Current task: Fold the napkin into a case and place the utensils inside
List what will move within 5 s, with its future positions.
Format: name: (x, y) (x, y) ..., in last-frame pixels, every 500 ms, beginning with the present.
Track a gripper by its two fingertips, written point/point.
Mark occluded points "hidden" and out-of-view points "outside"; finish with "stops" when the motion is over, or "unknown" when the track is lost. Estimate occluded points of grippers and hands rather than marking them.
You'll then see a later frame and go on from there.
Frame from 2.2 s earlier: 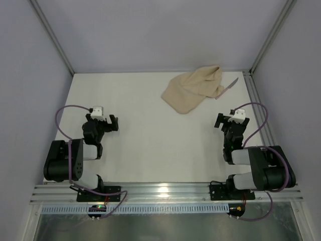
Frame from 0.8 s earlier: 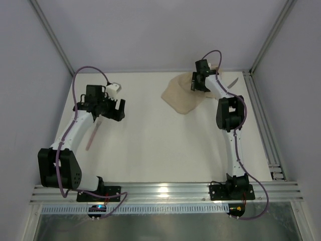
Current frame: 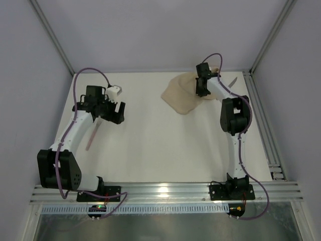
beige cloth napkin: (193, 89) (169, 97) (157, 106) (156, 115) (158, 112) (164, 108) (160, 123) (158, 125) (159, 123) (159, 127) (159, 128)
robot's left gripper: (111, 114)/(124, 120) (112, 111)/(125, 118) (123, 121)/(133, 132) (125, 141)/(132, 153) (123, 130)/(123, 130) (95, 98)/(95, 98) (97, 90)/(97, 90) (113, 91)/(113, 91) (111, 105)/(111, 105) (105, 104)/(105, 104) (111, 125)/(113, 130)
robot's right gripper: (200, 96)/(200, 96) (164, 68)/(164, 68) (176, 80)/(176, 80) (181, 88)/(181, 88) (188, 87)/(188, 87) (230, 80)/(230, 80) (223, 74)/(223, 74) (203, 84)/(203, 84) (201, 100)/(201, 100) (203, 118)/(203, 118) (202, 125)/(202, 125)

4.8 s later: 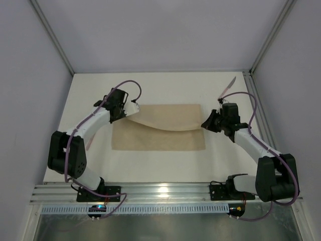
beige cloth napkin: (159, 128) (159, 128) (159, 128) (159, 128) (159, 128) (159, 128) (159, 128) (159, 128) (158, 127) (158, 120) (158, 129)
robot's left gripper: (111, 116)/(111, 116) (110, 130)/(115, 138) (113, 130)/(117, 133) (112, 136)/(115, 138) (113, 137)/(114, 138) (113, 137)/(113, 137) (113, 135)/(113, 135) (112, 134)/(114, 135) (112, 130)/(112, 130) (100, 92)/(100, 92) (105, 137)/(105, 137)
robot's right gripper: (202, 126)/(202, 126) (202, 125)/(202, 125) (202, 125)/(202, 125) (201, 126)/(201, 126) (201, 126)/(201, 126) (201, 126)/(201, 126) (201, 126)/(201, 126) (201, 127)/(201, 127) (202, 124)/(202, 124) (206, 90)/(206, 90) (203, 133)/(203, 133)

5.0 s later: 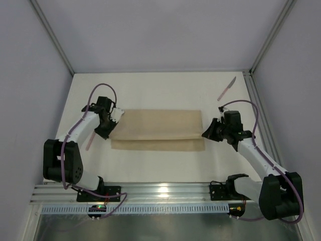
robot's left gripper: (105, 138)/(105, 138) (107, 144)/(107, 144) (108, 143)/(108, 143) (111, 152)/(111, 152) (111, 151)/(111, 151) (106, 135)/(110, 139) (123, 118)/(124, 118) (123, 115)/(124, 115) stops
robot's right gripper: (203, 135)/(203, 135) (203, 143)/(203, 143) (205, 141)/(205, 141) (206, 149)/(206, 149) (206, 150)/(206, 150) (211, 132)/(213, 132) (197, 112)/(197, 112) (195, 116)/(195, 116) (200, 112)/(200, 112) (152, 107)/(152, 107) (147, 115)/(147, 115)

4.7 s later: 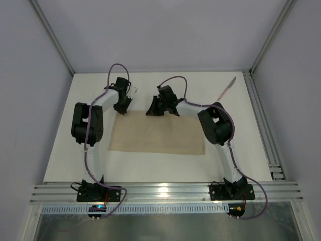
beige cloth napkin: (159, 133) (159, 133) (159, 133) (159, 133) (159, 133) (159, 133) (160, 133) (156, 132) (148, 132) (144, 131) (140, 131)
robot's left gripper: (123, 114)/(124, 115) (122, 114)/(124, 115) (122, 114)/(124, 114) (123, 114)/(124, 114) (122, 105)/(128, 108) (107, 132)/(114, 134) (105, 134)/(113, 136) (111, 137)/(117, 139) (114, 137)/(116, 138) (116, 137)/(116, 137) (116, 137)/(116, 137)
robot's right gripper: (146, 115)/(146, 115) (151, 114)/(151, 114) (174, 116)/(174, 116) (200, 119)/(200, 119) (203, 119)/(209, 122) (203, 149)/(209, 151) (202, 149)/(203, 149) (203, 141)/(203, 141) (153, 130)/(153, 130) (121, 138)/(121, 138) (117, 139)/(117, 139)

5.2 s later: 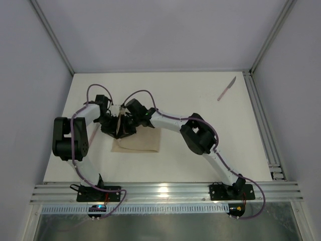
beige cloth napkin: (137, 131) (137, 131) (137, 131) (137, 131) (137, 131) (143, 136) (154, 143) stops
robot's left gripper: (116, 137)/(116, 137) (116, 137)/(116, 137) (112, 136)/(114, 136) (109, 135)/(114, 136) (109, 136)/(114, 137) (109, 131)/(113, 133) (116, 137)/(121, 139) (123, 133)/(127, 135) (127, 133)/(130, 134) (129, 132)/(129, 132) (128, 127)/(128, 127)
robot's right gripper: (117, 140)/(117, 140) (114, 142)/(118, 143) (134, 119)/(139, 118) (161, 111)/(166, 112) (160, 113)/(161, 114) (174, 129)/(174, 129) (183, 146)/(192, 146) (169, 117)/(172, 116) (165, 119)/(167, 118) (165, 120)/(165, 120) (164, 117)/(164, 117)

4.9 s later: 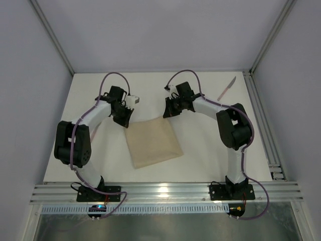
beige cloth napkin: (153, 142) (151, 142) (149, 141) (151, 138) (158, 137) (161, 136) stops
robot's left gripper: (128, 127)/(128, 127) (123, 131)/(123, 131) (124, 128)/(124, 128) (127, 116)/(130, 118) (140, 131)/(143, 134) (137, 141)/(139, 144) (136, 142)/(138, 145) (134, 139)/(136, 141) (133, 142)/(135, 145) stops
robot's right gripper: (164, 117)/(164, 117) (161, 117)/(165, 116) (161, 117)/(166, 116) (171, 119)/(171, 119) (185, 123)/(189, 125) (177, 122)/(177, 122) (182, 132)/(182, 132) (184, 132)/(184, 132) (166, 144)/(166, 144) (172, 159)/(172, 159) (177, 137)/(177, 137)

